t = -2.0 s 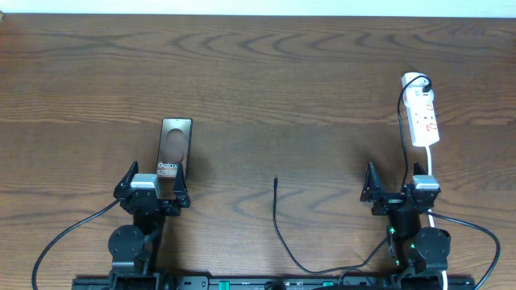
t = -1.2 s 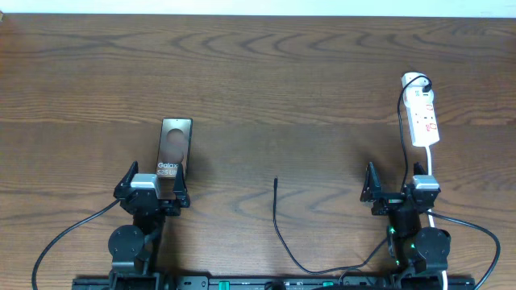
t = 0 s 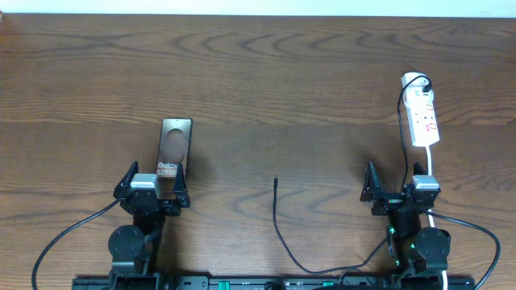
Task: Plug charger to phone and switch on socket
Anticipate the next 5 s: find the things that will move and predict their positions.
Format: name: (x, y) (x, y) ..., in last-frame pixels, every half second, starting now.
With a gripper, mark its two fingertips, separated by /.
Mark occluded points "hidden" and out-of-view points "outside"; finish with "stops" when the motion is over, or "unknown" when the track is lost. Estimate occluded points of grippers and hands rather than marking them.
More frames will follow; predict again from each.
robot's left gripper: (139, 166)/(180, 169) (139, 166)/(180, 169) (139, 166)/(180, 169) (139, 166)/(180, 169) (139, 166)/(180, 169) (139, 166)/(180, 169) (139, 166)/(180, 169) (138, 165)/(180, 169) (128, 140)/(174, 143) (131, 102)/(175, 105) (132, 89)/(176, 92)

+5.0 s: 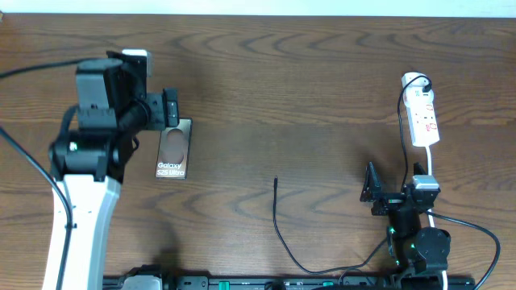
robot's left gripper: (132, 89)/(176, 92) (143, 98)/(183, 102) (158, 112)/(183, 114) (151, 112)/(191, 115) (155, 122)/(193, 125) (158, 133)/(194, 135) (158, 144)/(194, 146) stops

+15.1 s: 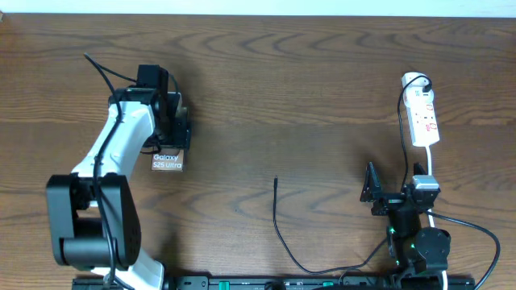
Galaxy smartphone: (169, 139) (165, 128) (169, 120) (185, 117) (202, 118) (214, 120) (213, 116) stops
robot's left gripper: (157, 140)/(185, 142) (151, 126)/(180, 128) (153, 122)/(183, 122) (177, 123)/(202, 112) (202, 128)/(217, 105) (220, 132)/(226, 101) (218, 129)/(220, 96) stops

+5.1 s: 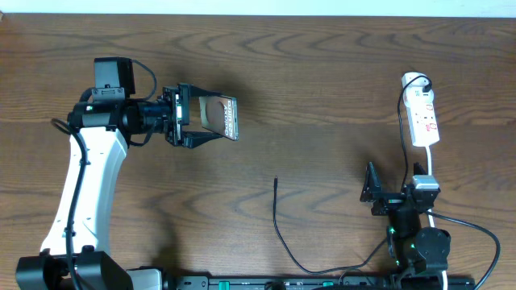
Galaxy smartphone: (214, 115) (194, 126) (172, 146) (169, 148) (171, 148) (172, 148) (172, 148) (176, 147) (188, 146) (199, 146) (203, 145)
robot's left gripper: (221, 129)/(221, 95) (194, 139)/(197, 108) (169, 161)/(174, 131) (168, 161)/(173, 131) (170, 160)/(176, 131) (170, 160)/(176, 131) (170, 160)/(176, 131) (175, 159)/(179, 129) (186, 159)/(188, 129) (205, 159)/(208, 129) (207, 158)/(208, 128)
robot's right gripper: (371, 165)/(414, 165) (371, 165)/(414, 165) (371, 165)/(414, 165) (371, 164)/(414, 164) (356, 169)/(396, 160) (318, 127)/(340, 103) (283, 120)/(285, 110) (243, 129)/(251, 123) (225, 132)/(238, 127) (213, 138)/(232, 136) (211, 137)/(232, 139)

